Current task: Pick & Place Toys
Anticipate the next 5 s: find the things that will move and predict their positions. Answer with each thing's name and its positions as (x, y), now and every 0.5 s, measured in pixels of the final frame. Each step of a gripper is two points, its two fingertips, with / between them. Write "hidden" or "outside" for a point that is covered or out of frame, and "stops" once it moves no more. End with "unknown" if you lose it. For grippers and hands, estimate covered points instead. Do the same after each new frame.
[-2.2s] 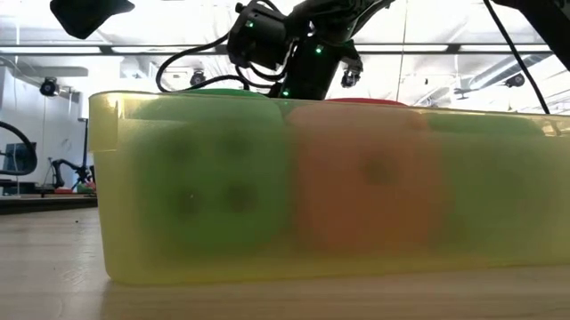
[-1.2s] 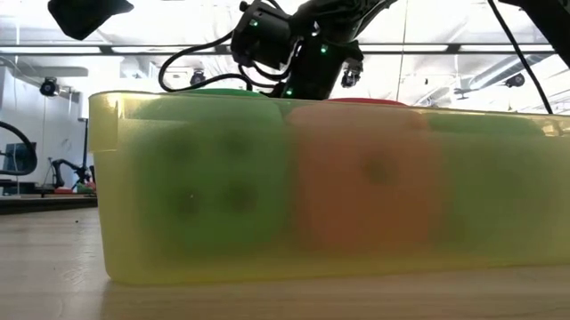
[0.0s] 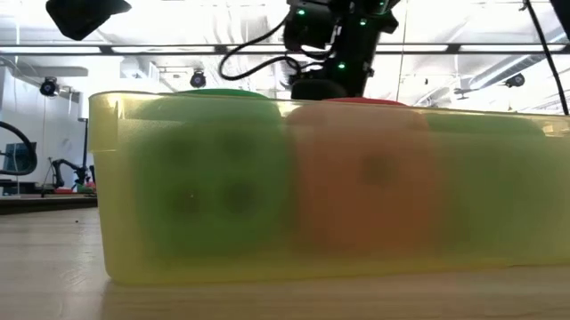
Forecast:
robot's left gripper: (129, 6)/outside (129, 6)/outside (129, 6)/outside (129, 6)/outside (129, 6)/outside (129, 6)/outside (128, 6)/outside (144, 11)/outside (172, 15)/outside (189, 73)/(197, 30) (194, 128)/(201, 113)
robot's right gripper: (321, 159)/(329, 159) (343, 134)/(351, 136) (362, 150)/(371, 152) (368, 169)/(377, 171) (367, 177)/(375, 179) (365, 177)/(373, 179) (365, 179)/(378, 183) (369, 164)/(385, 167) (361, 125)/(372, 133) (349, 110)/(353, 125) (348, 118)/(350, 131)

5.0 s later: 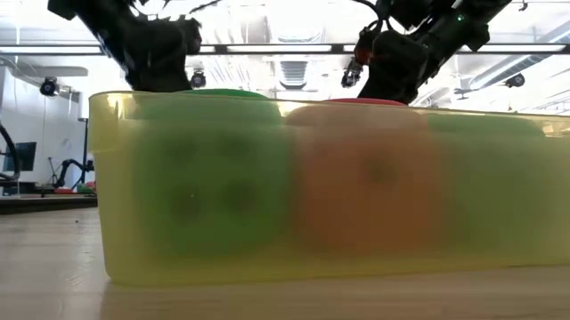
yellow-green toy block: hidden hidden hidden hidden hidden hidden hidden (254, 45) (279, 15) stops
robot's left gripper: (194, 128)/(201, 113) (189, 162)/(195, 162) (174, 190)/(177, 202) (166, 206)/(169, 217) (172, 209)/(176, 215) (172, 211)/(173, 213) (171, 180)/(175, 175) (263, 30)/(264, 10) (285, 16)/outside (284, 25)/(285, 5) (284, 26)/(286, 7)
robot's right gripper: (348, 118)/(350, 131) (357, 126)/(358, 137) (357, 126)/(358, 137) (357, 126)/(358, 137) (357, 126)/(358, 137) (357, 126)/(358, 137) (351, 109)/(346, 119) (315, 40)/(322, 46) (286, 27)/(298, 28) (271, 13)/(286, 14) (276, 15)/(283, 15)

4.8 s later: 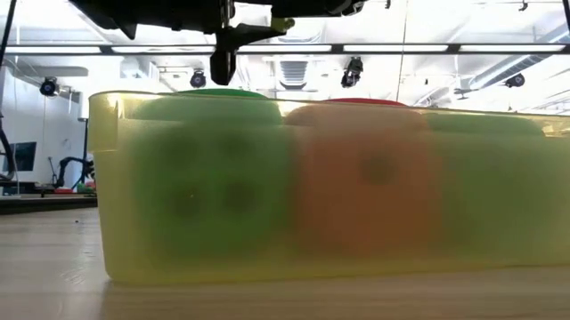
yellow-green toy block: (282, 16) (281, 16) (301, 38) (354, 92) hidden hidden hidden hidden hidden hidden hidden
robot's left gripper: (284, 26)/(286, 6) (284, 35)/outside (274, 60)/(282, 2) (228, 123)/(250, 88) (210, 139)/(234, 111) (210, 139)/(234, 111) (210, 139)/(234, 111) (210, 139)/(234, 111) (210, 139)/(234, 111) (209, 140)/(232, 113) (200, 168)/(223, 152)
robot's right gripper: (274, 13)/(284, 14) (275, 13)/(282, 13) (293, 34)/(299, 35) (355, 103)/(360, 106) (399, 156)/(406, 155) (424, 179)/(431, 177) (426, 186)/(433, 184) (426, 186)/(433, 184) (423, 187)/(436, 183) (422, 160)/(437, 159) (394, 142)/(406, 146)

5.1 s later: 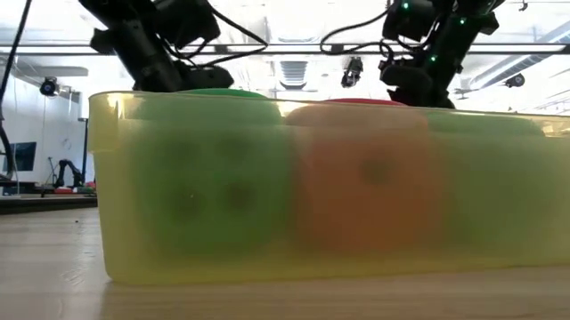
robot's left gripper: (205, 171)/(228, 157) (217, 198)/(239, 197) (219, 202)/(234, 202) (223, 204)/(227, 204) (228, 197)/(229, 196) (217, 201)/(228, 194) (233, 194)/(250, 187) (240, 191)/(257, 187) (246, 209)/(257, 209) (240, 188)/(246, 186) (286, 46)/(286, 26)
robot's right gripper: (390, 139)/(402, 143) (380, 129)/(392, 135) (380, 137)/(390, 141) (380, 137)/(390, 142) (380, 137)/(390, 142) (380, 137)/(390, 142) (380, 137)/(390, 142) (379, 136)/(389, 141) (378, 135)/(388, 141) (368, 125)/(375, 130) (362, 22)/(340, 35)

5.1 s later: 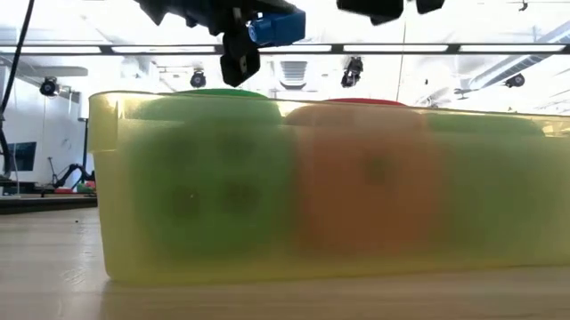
blue toy block: (279, 28) (293, 21) (296, 14) (298, 7) (300, 1) (301, 2) (310, 22) hidden hidden hidden hidden
robot's left gripper: (288, 37)/(288, 16) (303, 29)/(303, 6) (297, 24)/outside (303, 12)/outside (312, 2)/outside (312, 3)/outside (300, 22)/outside (244, 75)/(255, 23) (216, 113)/(230, 77) (212, 99)/(220, 60) (208, 74)/(213, 28)
robot's right gripper: outside/(338, 9) outside/(320, 2) outside outside/(314, 3) outside outside (306, 9)/(306, 9) (339, 62)/(339, 62) (387, 128)/(387, 128) (407, 160)/(407, 160) (417, 173)/(417, 173)

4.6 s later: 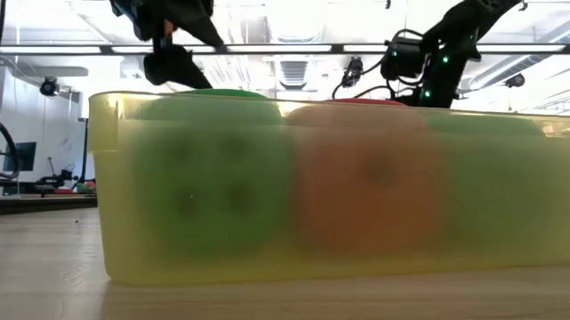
robot's left gripper: (211, 91)/(218, 49) (208, 74)/(213, 28) (208, 75)/(213, 29) (208, 75)/(212, 29) (213, 66)/(215, 33) (207, 38)/(204, 3) outside (212, 23)/outside (178, 70)/(162, 29) (155, 99)/(131, 61) (151, 106)/(126, 71)
robot's right gripper: (411, 165)/(411, 165) (416, 173)/(416, 173) (415, 173)/(417, 172) (409, 166)/(420, 168) (399, 150)/(409, 154) (379, 99)/(383, 104) (398, 19)/(397, 24) outside/(439, 3) outside outside outside

